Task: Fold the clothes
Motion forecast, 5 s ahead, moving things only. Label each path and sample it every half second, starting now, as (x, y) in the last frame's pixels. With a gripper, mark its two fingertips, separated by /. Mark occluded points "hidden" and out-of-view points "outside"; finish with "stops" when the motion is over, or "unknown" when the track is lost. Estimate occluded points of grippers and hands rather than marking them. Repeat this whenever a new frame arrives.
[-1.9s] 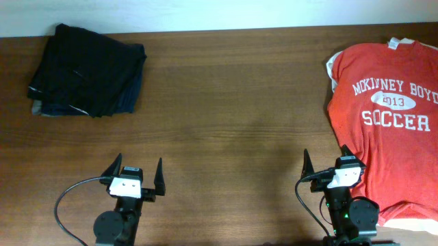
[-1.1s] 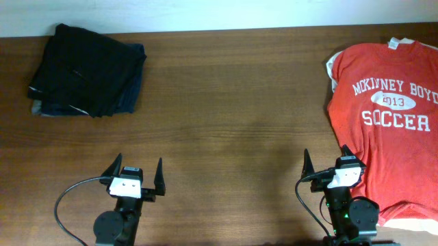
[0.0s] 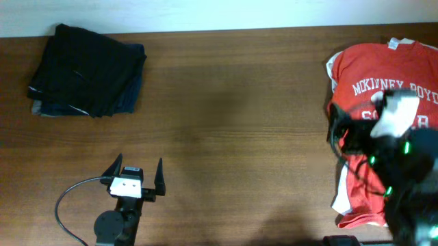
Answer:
robot's right gripper: (332, 105)/(376, 105) (335, 86)/(346, 86) (332, 86)/(343, 87) (332, 83)/(346, 84) (340, 83)/(341, 83) (365, 87)/(365, 87) (387, 119)/(387, 119) (368, 109)/(371, 110) (350, 119)/(363, 121) (362, 113)/(362, 113) (361, 109)/(372, 113)

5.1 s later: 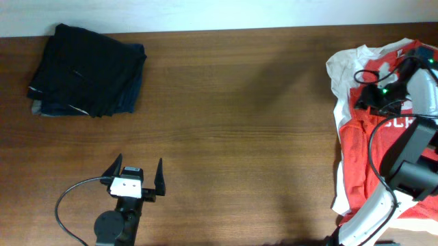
red soccer t-shirt: (395, 137) (395, 137) (395, 138) (396, 140) (396, 141) (396, 142) (396, 142) (397, 142) (402, 144) (371, 142) (316, 139)
robot's right gripper: (352, 107)/(368, 112) (345, 94)/(351, 98) (353, 91)/(353, 91) (403, 117)/(403, 117) (385, 100)/(402, 117) (389, 97)/(395, 116) (388, 100)/(390, 109) (399, 95)/(399, 96) outside outside (159, 78)/(159, 78)

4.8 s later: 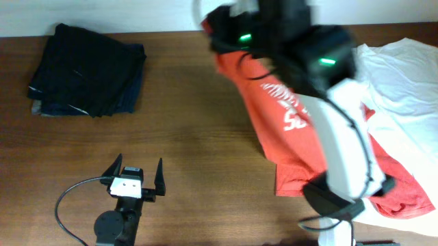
red soccer t-shirt: (316, 137) (317, 141) (310, 133) (298, 146) (293, 147) (292, 148) (292, 148) (292, 148) (289, 146) (276, 138) (261, 129)
white t-shirt: (388, 133) (387, 133) (386, 133) (385, 133) (385, 133) (385, 133) (385, 133) (385, 133) (384, 133) (382, 133) (379, 132)
robot's left gripper: (122, 155)/(159, 159) (127, 151)/(166, 161) (113, 126)/(157, 138) (85, 143)/(119, 129) (62, 140)/(96, 121) (159, 102)/(159, 102) (223, 111)/(223, 111) (214, 116)/(214, 116) (224, 96)/(224, 96) (231, 100)/(249, 113) (176, 80)/(181, 82)
robot's right gripper: (204, 22)/(205, 22) (151, 88)/(151, 88) (189, 11)/(190, 11) (139, 109)/(139, 109) (131, 141)/(158, 130) (320, 75)/(348, 91) (344, 87)/(376, 104) stops

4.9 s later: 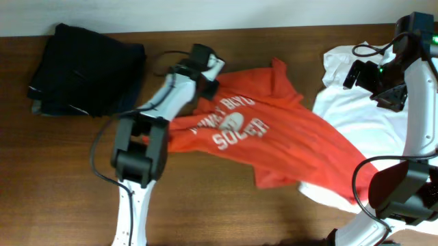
red soccer t-shirt: (266, 132) (242, 119) (223, 109) (228, 114) (233, 118) (237, 118) (244, 117) (250, 116) stops
white t-shirt: (380, 133) (376, 128) (373, 124) (375, 127) (378, 129) (379, 130) (381, 130) stops
robot's left gripper: (208, 88)/(211, 89) (159, 15)/(192, 18) (123, 47)/(164, 47) (123, 47)/(164, 47) (123, 47)/(164, 47) (123, 47)/(164, 47) (123, 47)/(164, 47) (123, 47)/(164, 47) (123, 35)/(165, 35) (216, 67)/(216, 67) (214, 85)/(214, 85)
robot's right gripper: (344, 88)/(377, 104) (345, 86)/(377, 102) (397, 170)/(397, 170) (416, 194)/(416, 194) outside (299, 105)/(299, 105) (331, 117)/(331, 117) (320, 115)/(320, 115) (304, 177)/(304, 177) (313, 173)/(314, 173) (311, 168)/(311, 168)

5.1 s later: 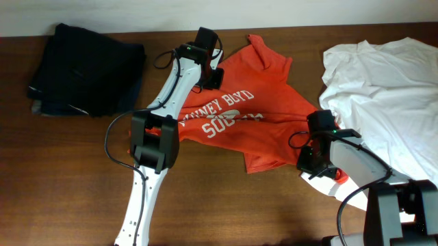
red soccer t-shirt: (250, 116) (250, 116) (227, 110) (223, 108) (222, 108) (222, 108) (222, 108) (223, 106) (223, 102) (224, 96) (224, 95)
white t-shirt: (383, 131) (383, 131) (384, 130) (391, 129) (398, 136) (400, 140) (401, 141) (401, 139) stops
robot's left gripper: (214, 85)/(214, 85) (214, 85)/(214, 85) (176, 77)/(176, 77) (158, 28)/(166, 28) (133, 38)/(172, 33) stops
robot's right gripper: (310, 170)/(310, 170) (308, 174)/(308, 174) (335, 182)/(335, 182) (380, 104)/(380, 104) (378, 119)/(378, 119) (356, 103)/(356, 103) (365, 66)/(371, 69) (303, 123)/(304, 123) (310, 89)/(311, 89) (350, 52)/(353, 52) (317, 90)/(317, 90)

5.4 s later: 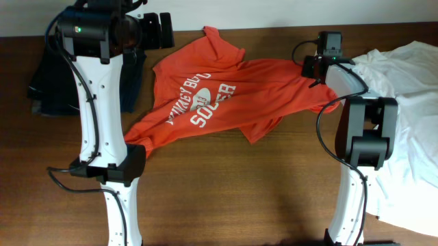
red soccer t-shirt: (222, 92) (222, 91) (222, 91) (222, 91) (233, 105) (233, 105) (240, 109) (243, 118) (248, 122) stops
robot's left gripper: (133, 38)/(172, 33) (133, 38)/(172, 33) (133, 38)/(172, 33) (133, 38)/(172, 33) (133, 38)/(172, 33) (137, 32)/(167, 28) (175, 78)/(175, 78) (187, 75)/(187, 75) (187, 71)/(187, 71) (102, 2)/(102, 2) (183, 91)/(183, 91)
robot's right gripper: (315, 69)/(315, 69) (295, 86)/(304, 88) (251, 134)/(259, 141) (253, 134)/(259, 142) (288, 170)/(288, 170) (287, 169)/(287, 169) (295, 176)/(296, 176) (315, 199)/(315, 199) (356, 212)/(356, 212) (354, 178)/(377, 200) (342, 125)/(365, 137)

